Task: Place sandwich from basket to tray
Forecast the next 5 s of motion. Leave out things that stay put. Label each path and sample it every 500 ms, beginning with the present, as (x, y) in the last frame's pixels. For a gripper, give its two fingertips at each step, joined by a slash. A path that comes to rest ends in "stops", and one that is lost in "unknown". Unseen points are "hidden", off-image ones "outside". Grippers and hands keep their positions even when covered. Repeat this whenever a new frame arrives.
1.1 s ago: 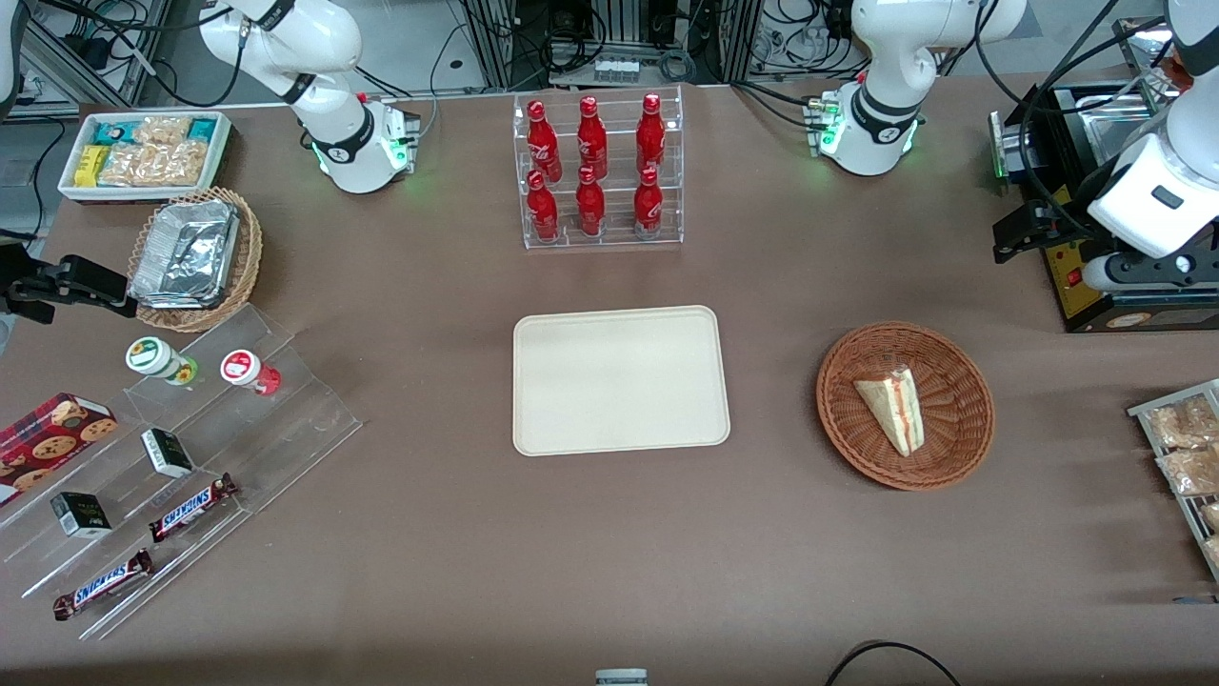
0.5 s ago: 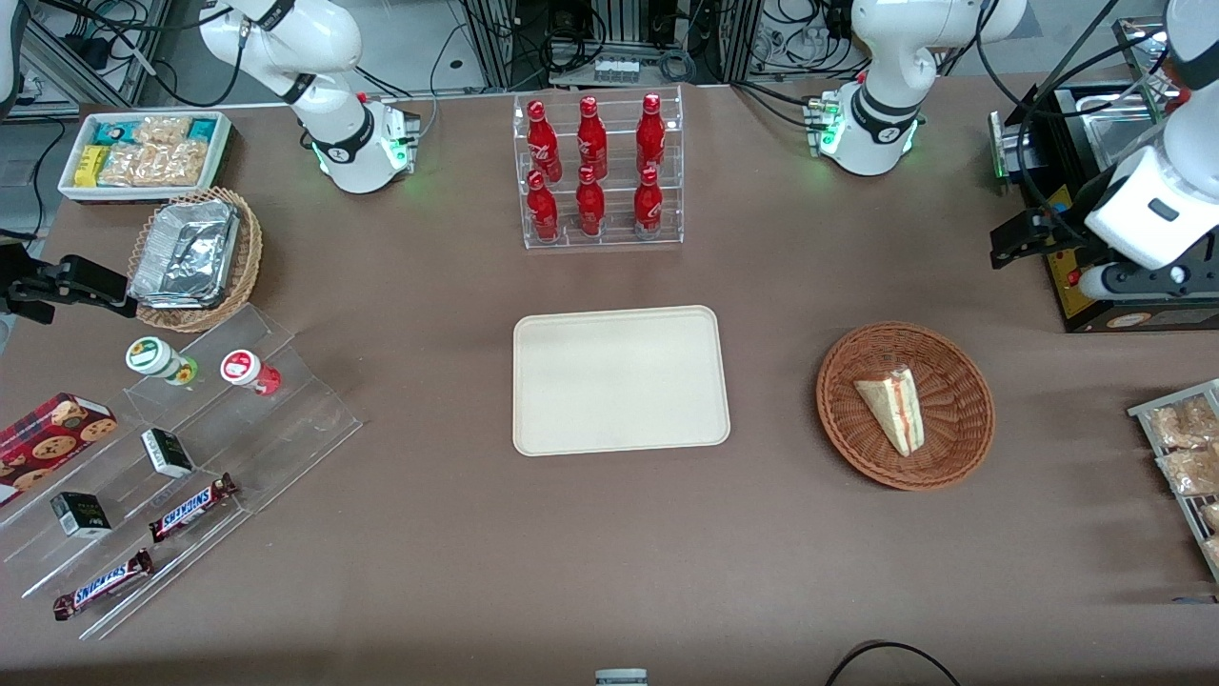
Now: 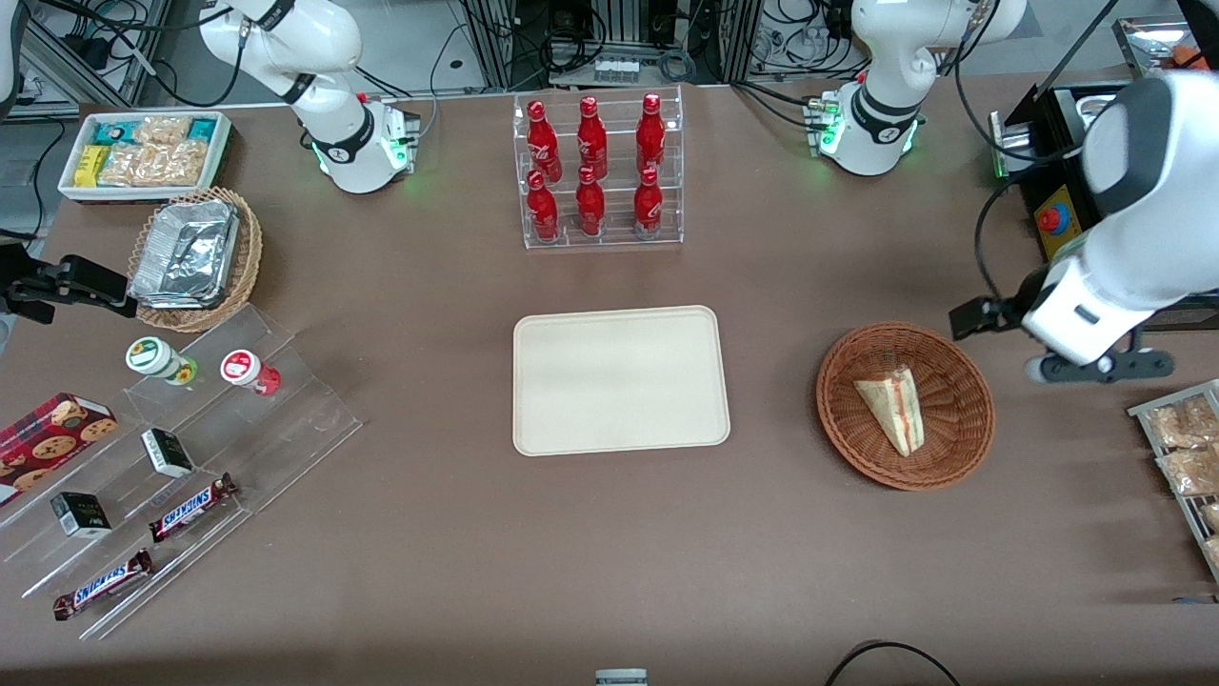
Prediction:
triangular sandwich: (893, 408) (893, 408) (893, 408) (893, 408) (893, 408) (852, 401) (807, 394) (722, 383) (631, 372) (616, 368) (618, 368)
gripper: (958, 332)/(1028, 328) (912, 377)/(969, 363) (887, 382)/(938, 368) (874, 386)/(923, 372) (877, 386)/(905, 378) (892, 386)/(903, 383) (815, 358)/(824, 358) (698, 332)/(706, 333) (627, 337)/(636, 338) (615, 336)/(623, 336) (610, 338)/(631, 339)

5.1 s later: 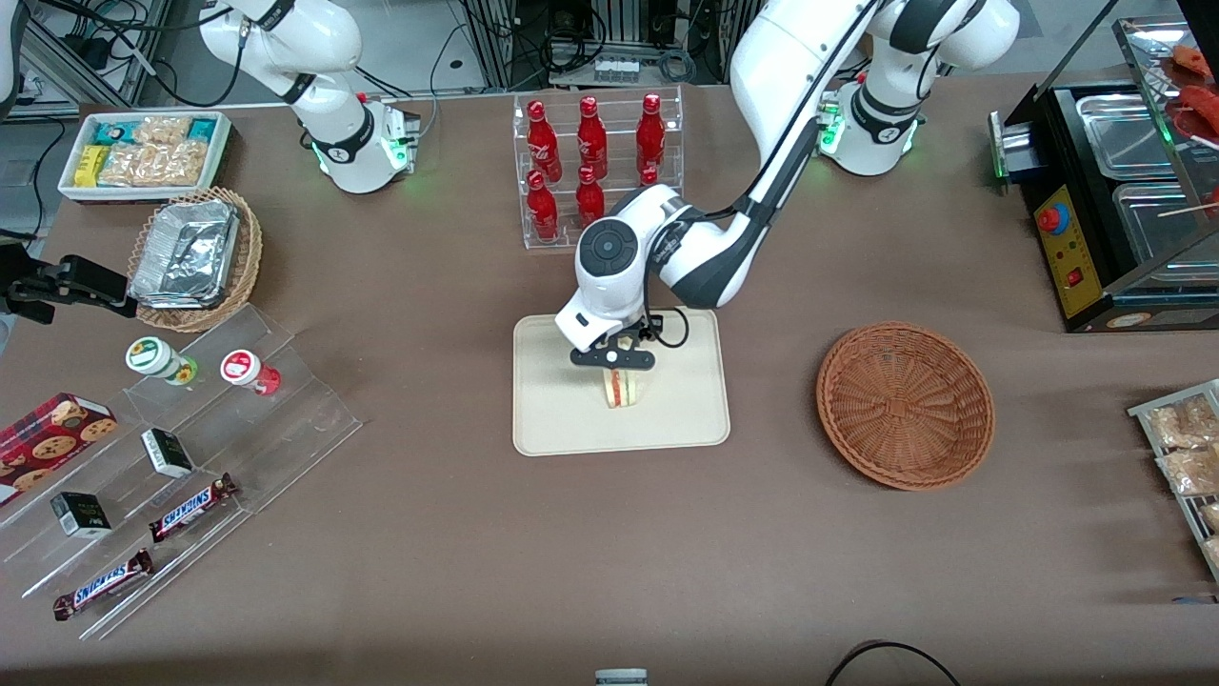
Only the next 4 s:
gripper: (606, 340)/(635, 341) (631, 339)/(690, 336) (733, 314)/(800, 305) (824, 302)/(895, 293) (911, 285)/(987, 278) (998, 269)/(1076, 262) (1005, 266)/(1084, 262) (1053, 255)/(1132, 250) (1038, 251)/(1118, 250)

